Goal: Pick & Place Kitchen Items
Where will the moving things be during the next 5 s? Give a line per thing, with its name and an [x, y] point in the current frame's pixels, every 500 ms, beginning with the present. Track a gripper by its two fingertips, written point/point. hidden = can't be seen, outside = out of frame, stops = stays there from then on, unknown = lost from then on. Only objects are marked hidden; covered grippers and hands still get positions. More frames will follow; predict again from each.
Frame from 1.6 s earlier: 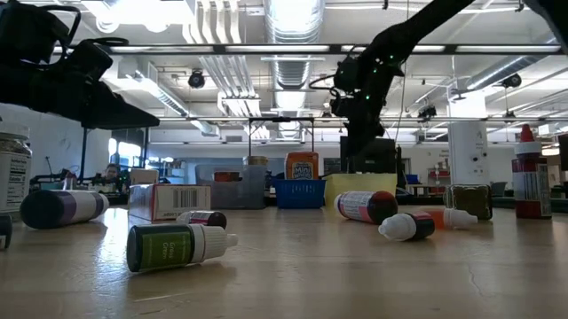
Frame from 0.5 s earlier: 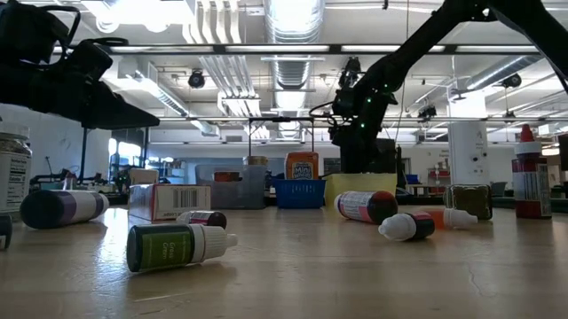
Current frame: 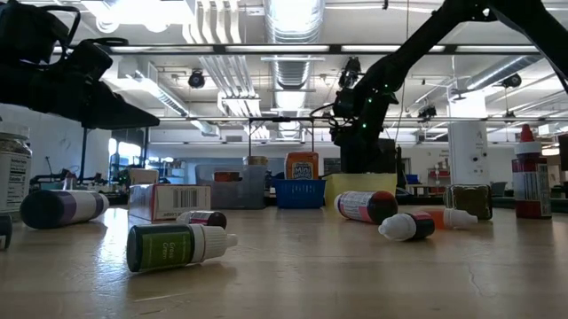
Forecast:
robot's right gripper: [348, 183]/[352, 183] [345, 160]/[350, 161] [348, 119]/[350, 120] [356, 94]/[357, 95] [372, 89]/[373, 92] [383, 85]/[382, 88] [412, 101]/[410, 103] [440, 122]/[438, 125] [439, 118]/[440, 124] [432, 161]/[434, 165] [449, 207]/[450, 206]

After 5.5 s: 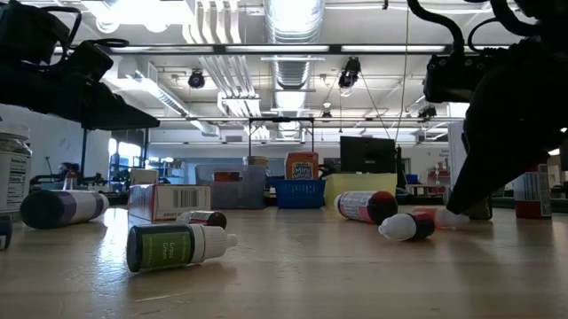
small orange dropper bottle: [439, 218] [433, 218] [431, 218] [435, 194] [420, 183] [406, 171] [394, 168] [405, 187] [428, 190] [441, 192] [438, 193]
robot's right gripper: [451, 214]/[452, 212] [446, 228]/[448, 224] [441, 229]/[442, 227] [445, 201]/[445, 199] [417, 140]/[415, 139] [402, 146]/[399, 146] [401, 168]/[397, 168] [407, 183]/[403, 182] [440, 186]/[435, 186] [449, 188]/[443, 187] [445, 187]/[440, 187]

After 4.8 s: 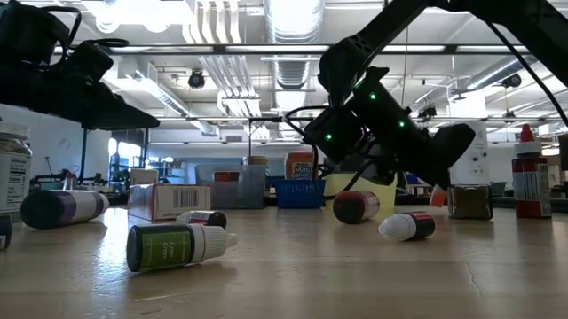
small orange dropper bottle: [440, 192] [435, 195] [430, 198] [427, 199] stops
robot's left gripper: [156, 133]/[152, 132] [156, 133]/[152, 132] [156, 133]/[152, 132] [156, 133]/[152, 132] [156, 133]/[152, 132] [156, 133]/[152, 132] [156, 133]/[152, 132] [156, 133]/[152, 132] [156, 133]/[152, 132] [157, 132]/[152, 131] [166, 95]/[163, 78]
robot's right gripper: [447, 188]/[442, 187] [444, 188]/[438, 187] [439, 194]/[432, 193] [443, 190]/[432, 188] [406, 150]/[398, 147] [379, 89]/[378, 88] [375, 38]/[375, 40] [429, 39]/[428, 40] [469, 28]/[466, 31] [489, 28]/[484, 34] [490, 27]/[482, 36]

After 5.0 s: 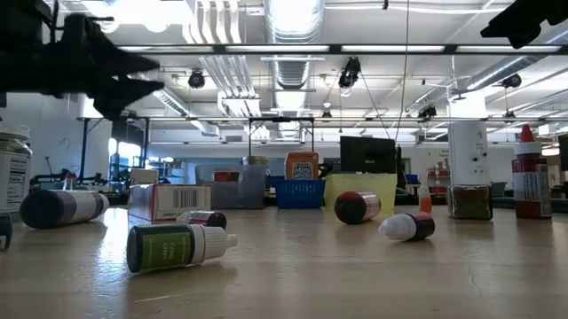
robot's left gripper: [166, 95]/[163, 78] [151, 84]/[164, 70] [155, 89]/[173, 79] [162, 92]/[180, 83] [151, 120]/[170, 117] [142, 136]/[162, 136] [135, 147]/[162, 148] [135, 164]/[163, 167] [131, 169]/[159, 172] [132, 181]/[159, 183] [138, 183]/[156, 184]
robot's right gripper: [490, 27]/[482, 36] [491, 25]/[481, 37] [492, 24]/[480, 38] [493, 24]/[479, 39] [494, 22]/[478, 41] [496, 20]/[476, 42] [498, 18]/[475, 43] [496, 20]/[477, 42] stops

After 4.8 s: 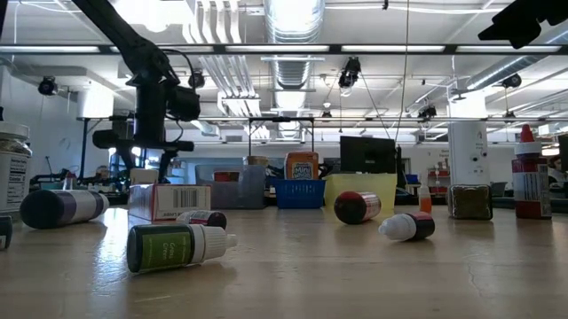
yellow Corn Pops cereal box: [145, 189] [149, 163] [154, 138] [215, 85] [278, 80] [294, 100] [298, 127] [303, 154] [303, 162] [302, 165] [302, 167]
robot's left gripper: [136, 183]/[157, 184] [142, 179]/[156, 179] [154, 140]/[167, 138] [217, 78]/[223, 69] [278, 50]/[281, 45] [301, 98]/[303, 96] [301, 120]/[303, 119] [303, 141]/[305, 141] [302, 147]/[305, 147] [301, 152]/[303, 152] [301, 153]/[303, 153]

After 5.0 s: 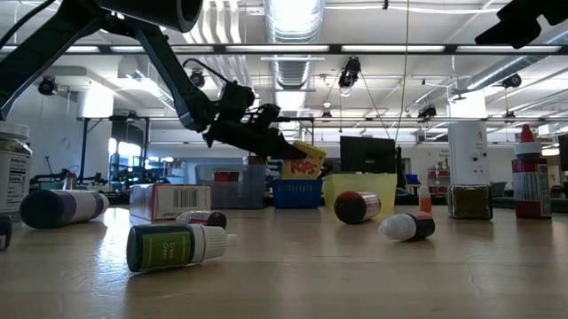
robot's left gripper: [301, 153]/[303, 153] [301, 141]/[305, 140] [294, 78]/[298, 76] outside outside outside [190, 10]/[180, 0] [97, 52]/[88, 43] [49, 85]/[34, 79] [24, 109]/[2, 105] [24, 114]/outside

